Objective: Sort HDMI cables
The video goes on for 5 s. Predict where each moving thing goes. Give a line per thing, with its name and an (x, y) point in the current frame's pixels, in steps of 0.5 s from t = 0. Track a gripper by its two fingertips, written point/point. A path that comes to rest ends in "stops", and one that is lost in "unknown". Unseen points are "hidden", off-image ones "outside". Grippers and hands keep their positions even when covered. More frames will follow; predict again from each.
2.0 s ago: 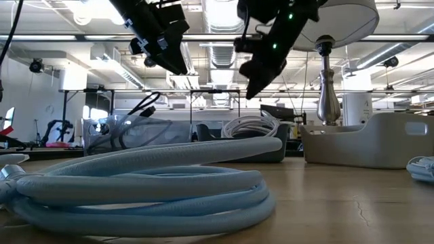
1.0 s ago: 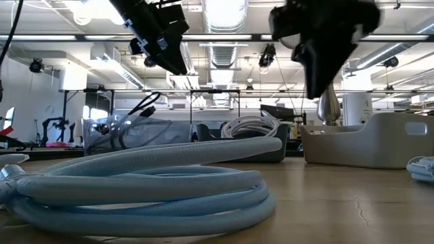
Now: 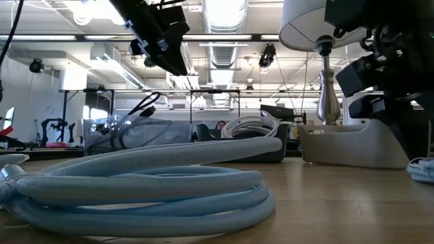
light blue coiled cable: (430, 170) (427, 164) (413, 127) (374, 83) (340, 87) (353, 121) (358, 142) stops
robot's left gripper: (178, 73)/(184, 73) (178, 73)/(184, 73) (178, 73)/(184, 73) (178, 73)/(184, 73) (178, 73)/(184, 73) (178, 73)/(184, 73) (178, 73)/(184, 73) (178, 73)/(184, 73) (182, 72)/(187, 71) (177, 81)/(182, 80) (175, 84)/(180, 83)
robot's right gripper: outside/(428, 174) outside (409, 121)/(408, 122) (355, 73)/(355, 73) (343, 72)/(343, 72) (365, 106)/(365, 106) (365, 108)/(368, 106) (321, 78)/(325, 80) (278, 79)/(280, 86) (243, 101)/(246, 111) (182, 136)/(190, 147)

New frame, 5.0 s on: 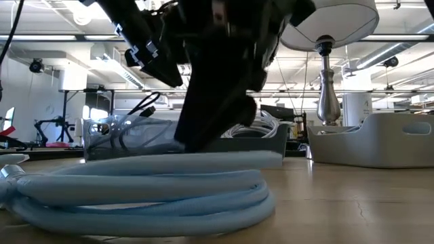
light blue coiled cable: (138, 194) (146, 185) (153, 176) (177, 158) (211, 134) (245, 110) (302, 87) (344, 100) (357, 107) (367, 105) (372, 113)
robot's left gripper: (175, 84)/(180, 83) (174, 85)/(179, 84) (173, 86)/(178, 86) (164, 99)/(168, 100) (162, 101)/(166, 102) stops
robot's right gripper: (182, 136)/(190, 147) (182, 161)/(190, 164) (183, 174)/(190, 174) (188, 176)/(191, 172) (191, 186)/(192, 185) (244, 120)/(244, 120) (321, 60)/(321, 60) (357, 91)/(358, 91) (369, 97)/(369, 97) (365, 84)/(365, 84) (377, 101)/(377, 100)

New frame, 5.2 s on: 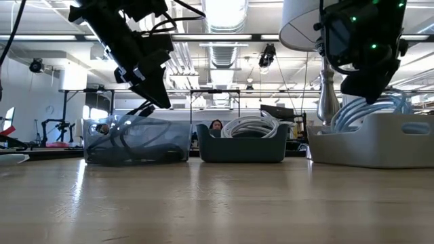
light blue coiled cable: (5, 160) (5, 160) (5, 160) (5, 160) (5, 160) (4, 160) (4, 161) (5, 162) (5, 163) (7, 162) (16, 153)
robot's left gripper: (163, 104)/(168, 105) (163, 104)/(168, 105) (169, 91)/(171, 90) (90, 80)/(89, 75) outside outside outside outside outside outside outside
robot's right gripper: (370, 103)/(371, 102) (370, 106)/(374, 100) (343, 81)/(349, 78) (257, 43)/(262, 49) (256, 62)/(261, 68) (262, 73)/(267, 78) (262, 73)/(266, 78) (263, 74)/(266, 78) (263, 74)/(266, 78) (263, 74)/(266, 77) (255, 66)/(259, 71)

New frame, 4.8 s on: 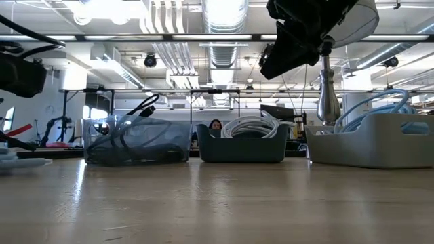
light blue coiled cable: (8, 161) (27, 142) (79, 96) (136, 86) (193, 76) (197, 73) (201, 70) (205, 69) (208, 67) (210, 64) (211, 61)
robot's left gripper: outside (26, 136)/(27, 134) (108, 80)/(109, 78) (165, 64)/(164, 65) (196, 84)/(195, 85) (201, 78)/(201, 80) (197, 75)/(197, 77) (195, 74)/(195, 76) (213, 69)/(213, 71) (216, 74)/(215, 76) (215, 75)/(215, 77)
robot's right gripper: (263, 73)/(266, 77) (241, 54)/(244, 61) (243, 60)/(246, 70) (232, 35)/(235, 48) (231, 36)/(236, 51) (233, 44)/(239, 61) (233, 43)/(239, 61) (232, 38)/(238, 56) (230, 32)/(236, 51) (232, 36)/(235, 50) (235, 47)/(236, 51)

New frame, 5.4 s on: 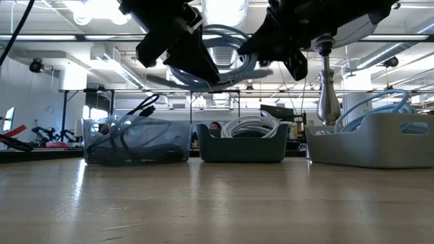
light blue coiled cable: (212, 59) (226, 82) (291, 88) (328, 88) (345, 96) (354, 103) (367, 106) (379, 108) (376, 107) (381, 117) (381, 117)
robot's left gripper: (215, 75)/(215, 77) (205, 91)/(205, 93) (193, 107)/(193, 109) (191, 110)/(191, 112) (191, 110)/(192, 112) (191, 110)/(192, 112) (191, 110)/(192, 112) (191, 110)/(192, 112) (191, 110)/(192, 112) (191, 105)/(191, 107) outside
robot's right gripper: (238, 56)/(240, 59) (246, 72)/(248, 74) (297, 68)/(298, 69) (344, 70)/(346, 71) (361, 78)/(363, 78) (371, 98)/(374, 98) (405, 98)/(413, 98) (399, 98)/(407, 99) (390, 84)/(398, 87) (377, 56)/(385, 60) (361, 45)/(366, 49)

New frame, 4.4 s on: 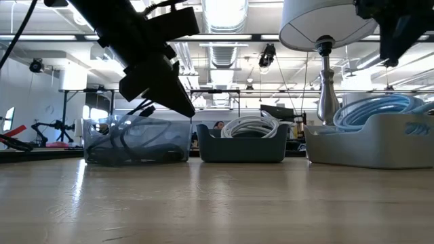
robot's left gripper: (191, 110)/(192, 112) (168, 12)/(169, 11) (125, 7)/(125, 4) (107, 15)/(106, 12) (98, 24)/(98, 21) (103, 55)/(103, 54) (104, 62)/(104, 61) (107, 62)/(106, 61) (111, 79)/(110, 79) stops
robot's right gripper: (385, 61)/(393, 64) (365, 43)/(371, 48) (331, 22)/(329, 31) outside/(330, 3) (345, 2)/(337, 11) (336, 39)/(331, 45) (345, 57)/(338, 62) (352, 47)/(343, 53) (353, 64)/(345, 68) stops

